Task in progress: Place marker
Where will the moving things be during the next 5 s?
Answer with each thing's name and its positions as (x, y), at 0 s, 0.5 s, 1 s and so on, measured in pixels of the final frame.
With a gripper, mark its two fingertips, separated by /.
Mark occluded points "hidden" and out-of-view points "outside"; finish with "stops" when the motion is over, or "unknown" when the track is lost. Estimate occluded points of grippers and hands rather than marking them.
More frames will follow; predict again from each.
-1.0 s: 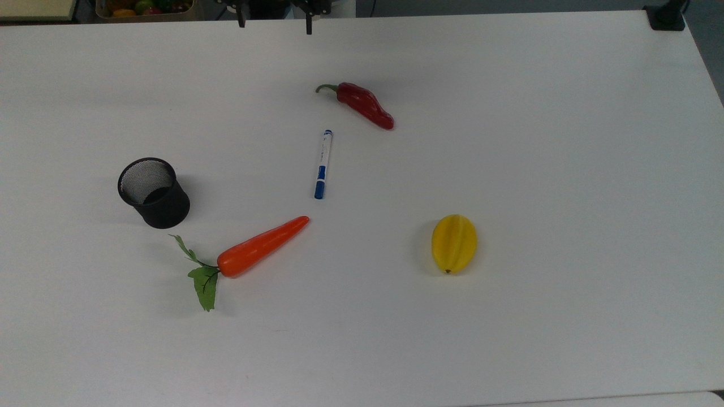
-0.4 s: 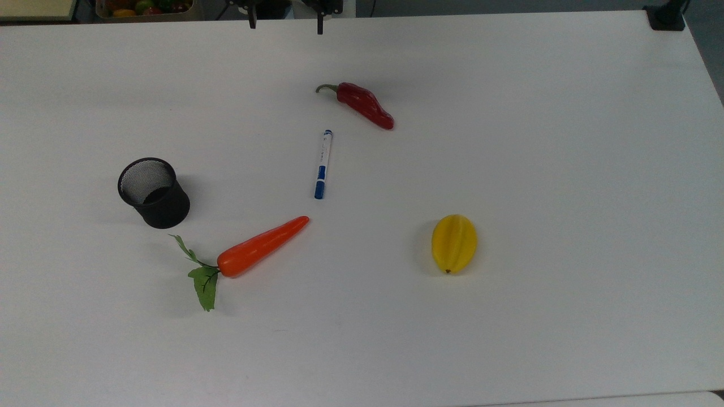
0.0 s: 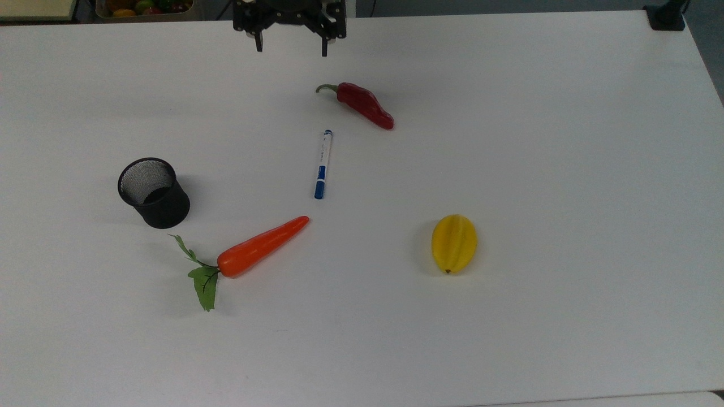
blue and white marker: (324, 165) (324, 165) (324, 165) (324, 165) (324, 165) (324, 165) (323, 165) (325, 149) (315, 111) (233, 101) (146, 119)
gripper: (262, 47)/(321, 51) (281, 104)/(334, 109) (293, 142)/(341, 147) (299, 168)/(342, 173) (314, 176)/(328, 178) (314, 177)/(328, 178) (317, 177)/(325, 178) (319, 167)/(328, 168) (311, 117)/(321, 119) (223, 110)/(233, 112) (130, 127)/(140, 130)

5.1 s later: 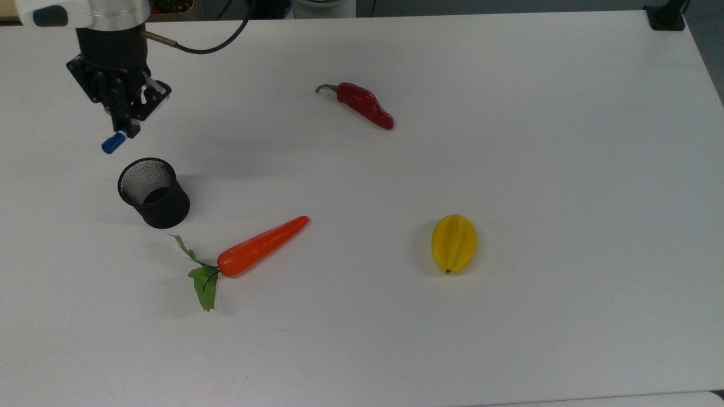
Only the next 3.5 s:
blue and white marker: (137, 123) (105, 172) (128, 193) (145, 192) stops
gripper: (122, 131)/(132, 135) (91, 181)/(101, 185) (112, 201)/(122, 205) (114, 203)/(131, 209) (109, 194)/(163, 213) (195, 167)/(253, 180) (259, 68)/(319, 74) (251, 19)/(312, 25)

